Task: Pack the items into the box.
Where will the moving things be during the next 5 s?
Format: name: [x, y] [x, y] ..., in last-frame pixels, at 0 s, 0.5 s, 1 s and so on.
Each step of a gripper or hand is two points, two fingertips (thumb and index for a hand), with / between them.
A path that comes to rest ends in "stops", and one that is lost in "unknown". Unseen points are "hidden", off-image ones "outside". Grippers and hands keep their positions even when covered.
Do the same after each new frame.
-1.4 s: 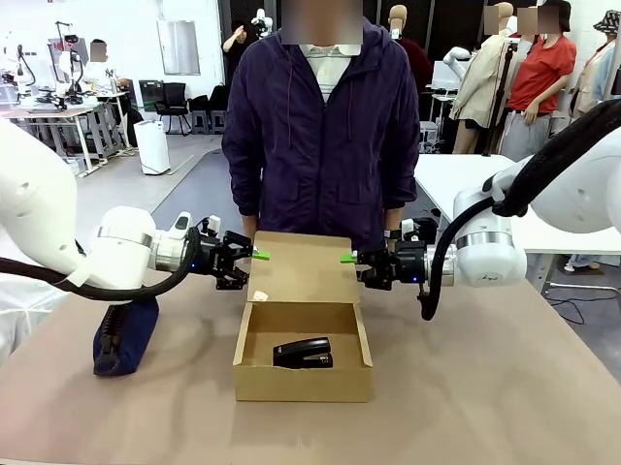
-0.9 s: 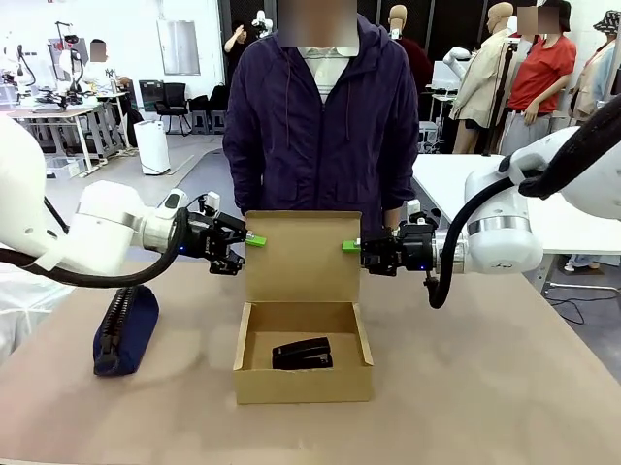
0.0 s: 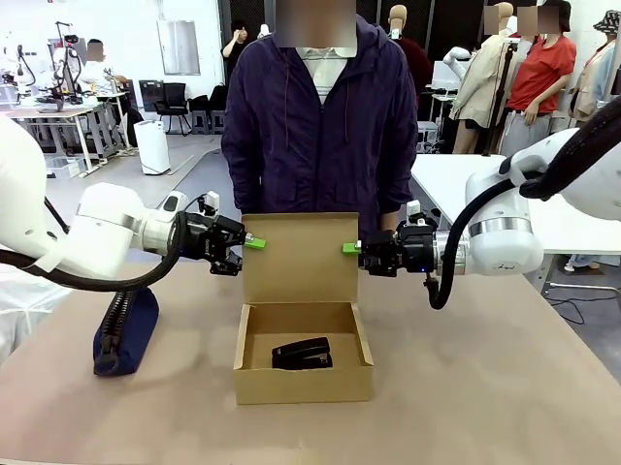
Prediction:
cardboard box with hinged lid: [303, 310] [303, 312] [303, 318] [303, 327] [304, 338] [304, 353] stops
hand on the right: [378, 260]/[381, 272] [376, 264]/[379, 276] [374, 267]/[377, 278] [373, 269]/[376, 280] [369, 270]/[372, 281] [362, 267]/[364, 279] [369, 268]/[371, 280] [370, 267]/[373, 279] stops
robot's left gripper: [265, 247]/[262, 266] [255, 265]/[257, 273] [247, 276]/[246, 271] [251, 287]/[250, 281] [246, 287]/[246, 277] [195, 255]/[186, 245] [231, 267]/[224, 257] [260, 317]/[261, 301] [267, 326]/[270, 312] [243, 278]/[248, 276] [156, 193]/[174, 232]
robot's right gripper: [348, 263]/[344, 248] [344, 262]/[343, 255] [346, 281]/[346, 280] [347, 289]/[348, 290] [352, 294]/[354, 297] [391, 288]/[392, 290] [353, 274]/[353, 280] [333, 307]/[329, 324] [340, 299]/[334, 317] [347, 260]/[339, 261] [407, 263]/[403, 230]

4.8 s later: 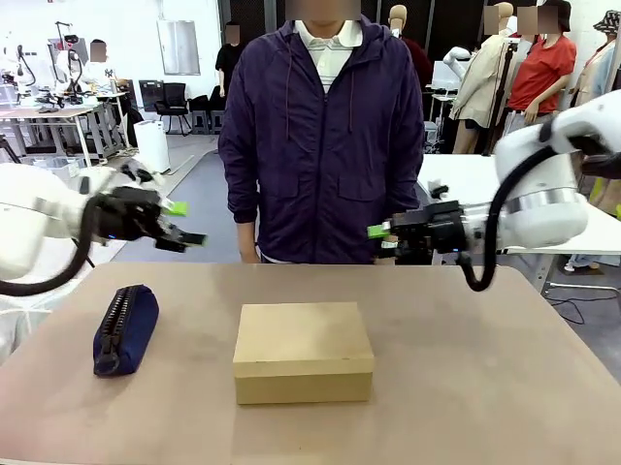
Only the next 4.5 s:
hand on the left: [260, 266]/[255, 279] [267, 261]/[260, 273] [267, 286]/[262, 300] [264, 325]/[254, 340] [261, 347]/[246, 361] [256, 343]/[247, 353] [255, 348]/[247, 357] [263, 341]/[249, 357] [278, 287]/[269, 299] [270, 262]/[265, 271]
hand on the right: [373, 265]/[376, 278] [369, 263]/[375, 273] [358, 281]/[363, 297] [346, 324]/[351, 343] [339, 351]/[344, 369] [340, 350]/[347, 366] [339, 353]/[348, 367] [332, 341]/[348, 361] [323, 280]/[331, 298] [346, 260]/[347, 271]
robot's left gripper: [193, 216]/[209, 241] [128, 201]/[138, 245] stops
robot's right gripper: [376, 254]/[369, 233] [463, 260]/[465, 219] [472, 260]/[475, 219] stops

